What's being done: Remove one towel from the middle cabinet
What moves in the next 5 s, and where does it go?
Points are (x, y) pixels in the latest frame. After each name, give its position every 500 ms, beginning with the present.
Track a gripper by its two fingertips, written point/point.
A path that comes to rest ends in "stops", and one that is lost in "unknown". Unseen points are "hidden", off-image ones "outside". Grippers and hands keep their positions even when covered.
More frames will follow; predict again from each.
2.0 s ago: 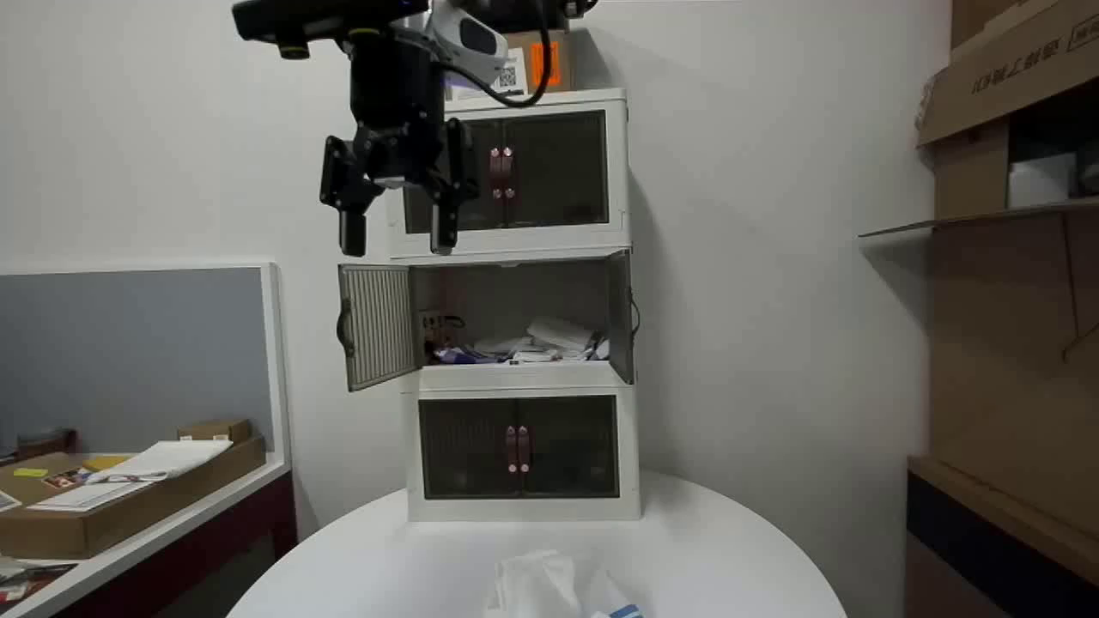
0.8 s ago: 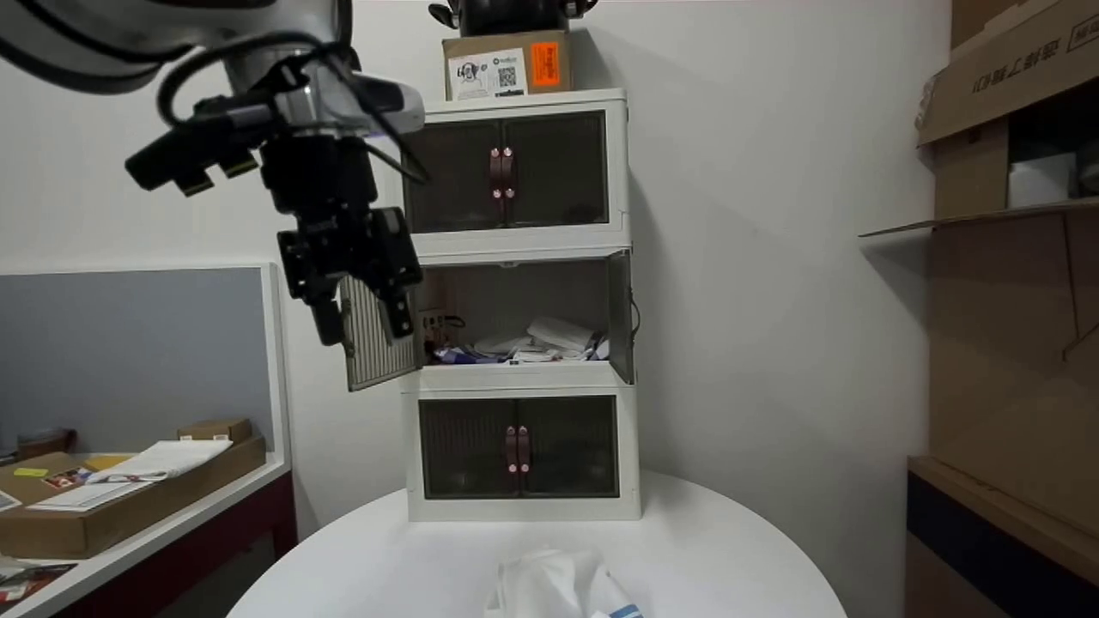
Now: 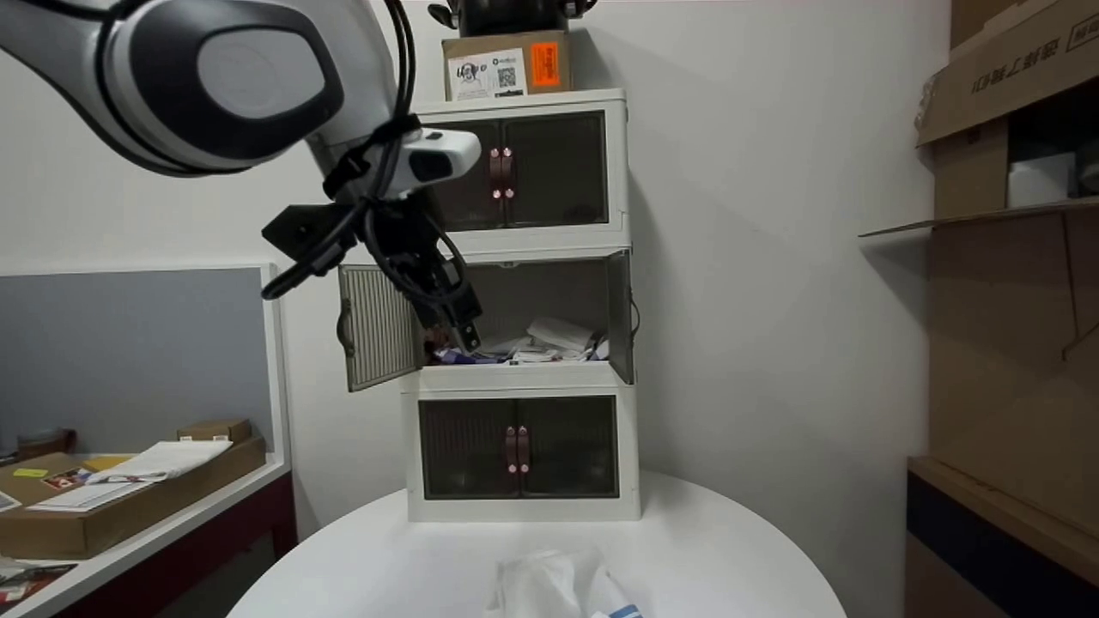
gripper: (475, 349)/(436, 326) (475, 340)/(436, 318) (497, 366)/(458, 339) (546, 374)/(506, 354) (566, 363)/(528, 349) (544, 346)/(508, 334) (555, 341)/(519, 332) (557, 348)/(521, 339) (570, 360)/(533, 354) (555, 366)/(518, 362) (552, 361)/(515, 359)

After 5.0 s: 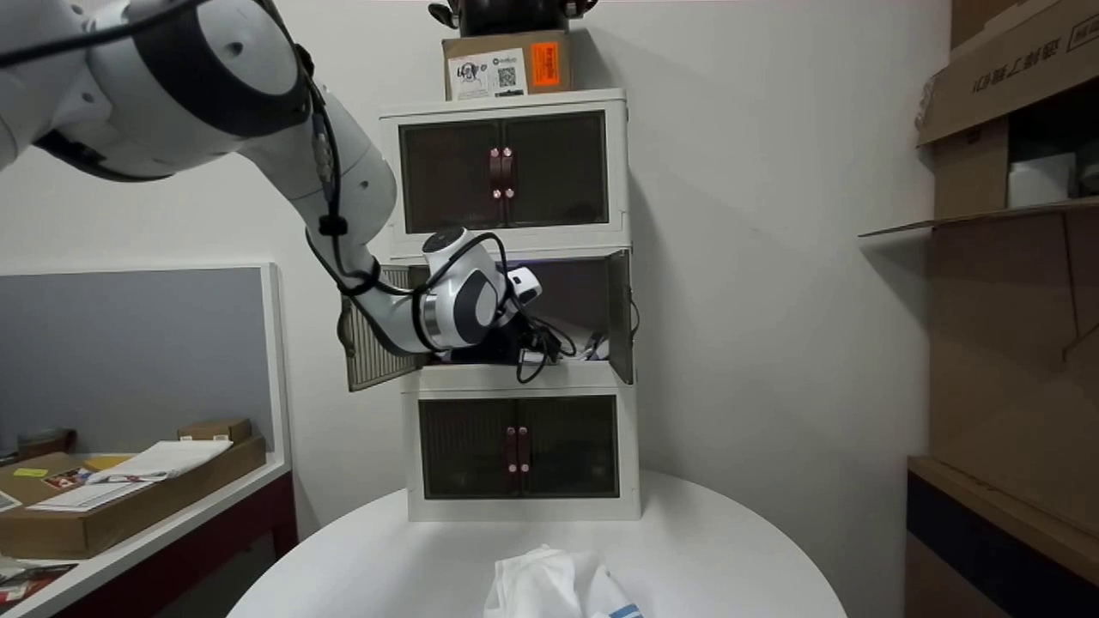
gripper: (552, 361)/(515, 359) (554, 356)/(518, 355) (563, 348)/(528, 350) (569, 346)/(535, 349) (568, 349)/(534, 351) (571, 339)/(537, 343) (575, 339)/(541, 346) (584, 333)/(551, 342) (597, 342)/(582, 346) (587, 343)/(584, 344) (578, 345)/(575, 346)

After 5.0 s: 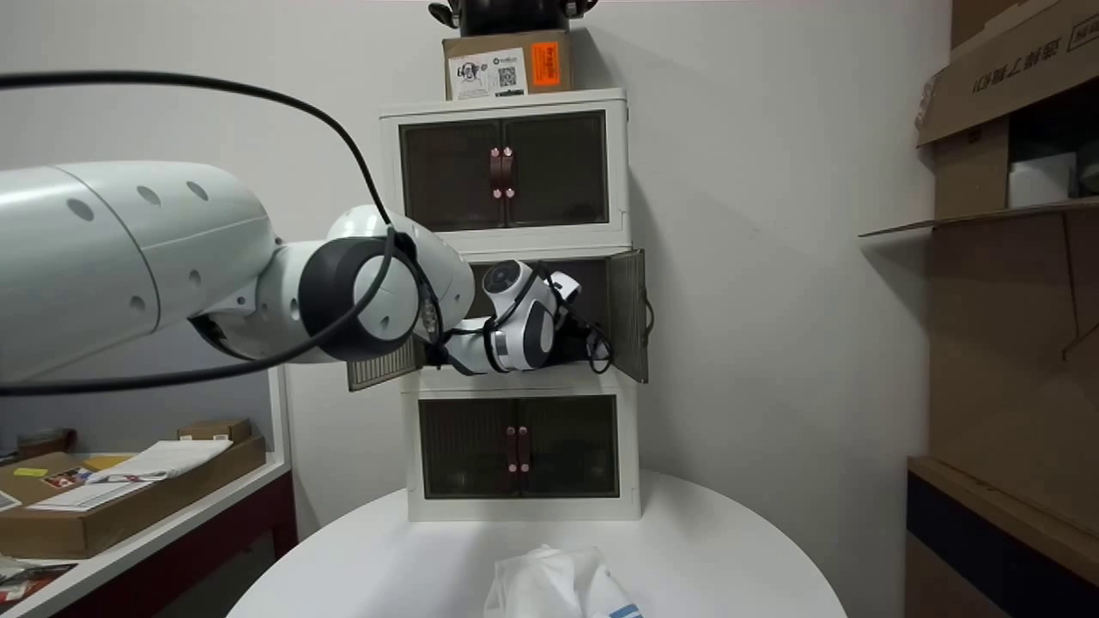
white towel with blue stripes: hidden (563, 340) (561, 337) (558, 332) (580, 288) (572, 250) (572, 317) (545, 406) (521, 472) (516, 510) (514, 547)
gripper: (578, 345)/(575, 346) (567, 335)/(565, 336) (546, 345)/(544, 345) (551, 321)/(548, 321) (601, 213)/(598, 213) (580, 169)/(576, 169) (577, 219)/(574, 219) (558, 322)/(555, 321) (508, 418)/(505, 417) (506, 482)/(503, 481) (553, 503)/(541, 499)

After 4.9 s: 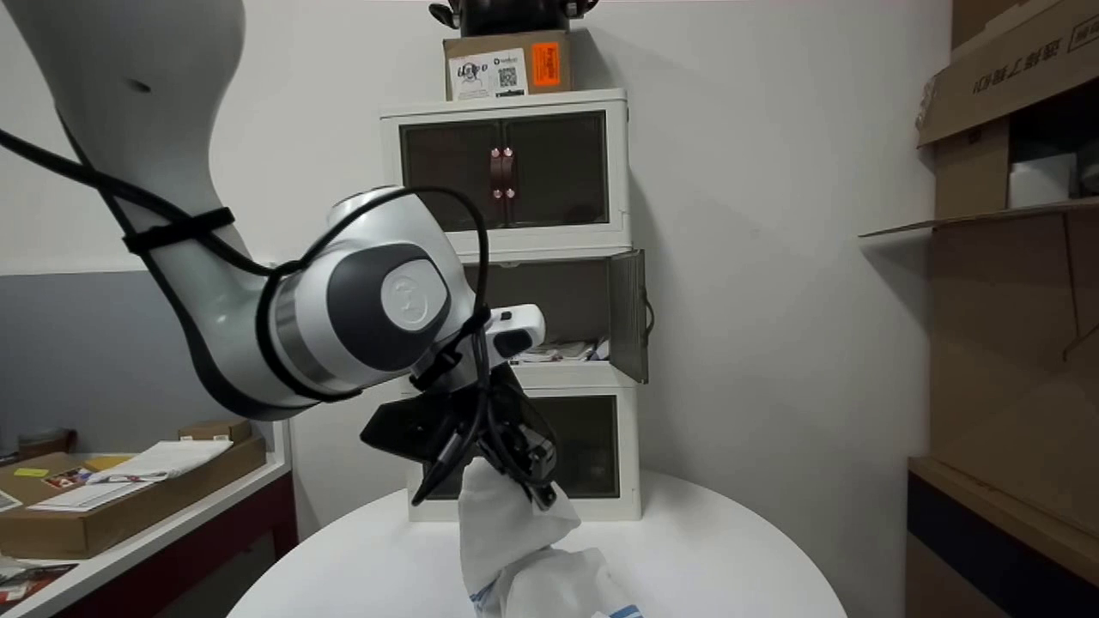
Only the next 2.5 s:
white towel with blue stripes: (512, 542) (530, 578) stops
gripper: (547, 502)/(540, 500) (547, 481)/(510, 473) (467, 466)/(430, 446) (472, 415)/(421, 406) (515, 330)/(449, 345) unknown

